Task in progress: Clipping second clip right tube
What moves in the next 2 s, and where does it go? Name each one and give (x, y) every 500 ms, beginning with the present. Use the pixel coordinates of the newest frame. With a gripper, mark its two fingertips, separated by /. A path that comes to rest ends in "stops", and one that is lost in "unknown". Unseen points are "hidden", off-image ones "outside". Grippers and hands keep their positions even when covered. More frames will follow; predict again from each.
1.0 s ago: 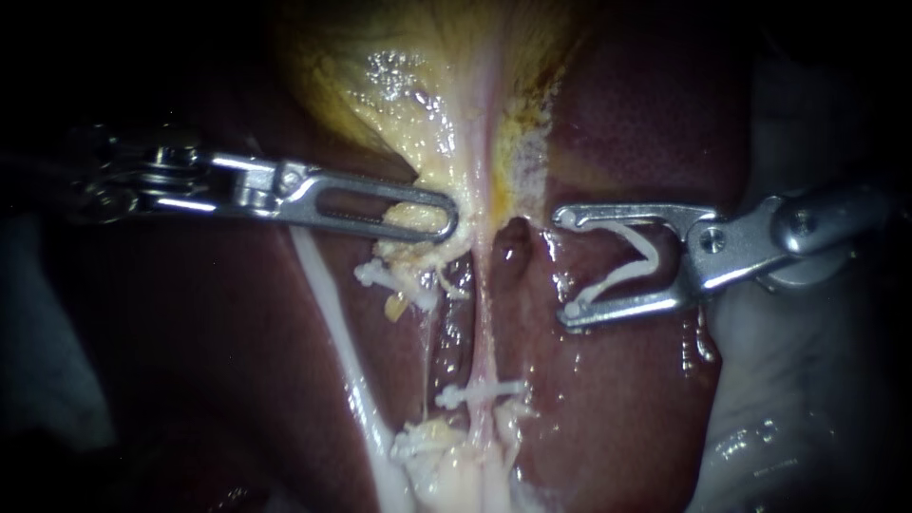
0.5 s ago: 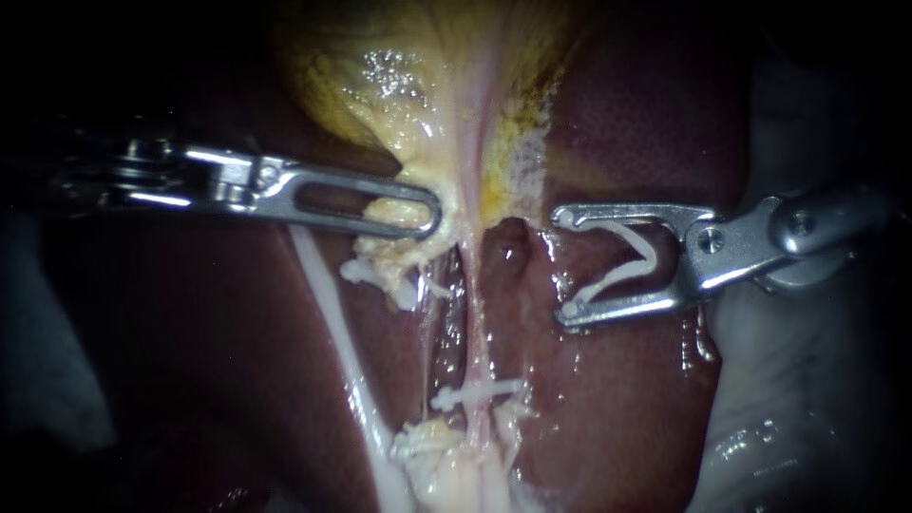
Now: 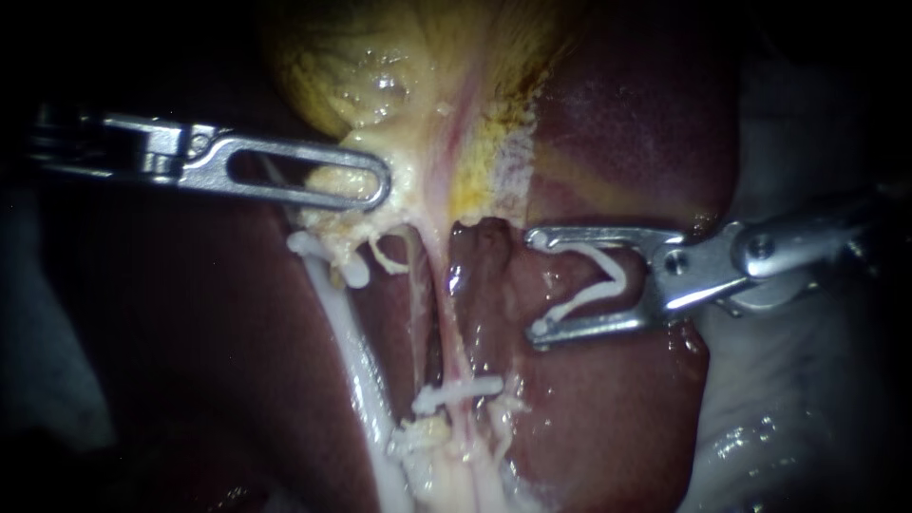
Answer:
white surgical clip: (584, 281) (500, 341) (456, 370) (443, 383) (443, 376)
right gripper: (527, 238)/(532, 338) (455, 302)/(449, 389) (406, 339)/(399, 420) (390, 365)/(388, 420) (390, 370)/(394, 392)

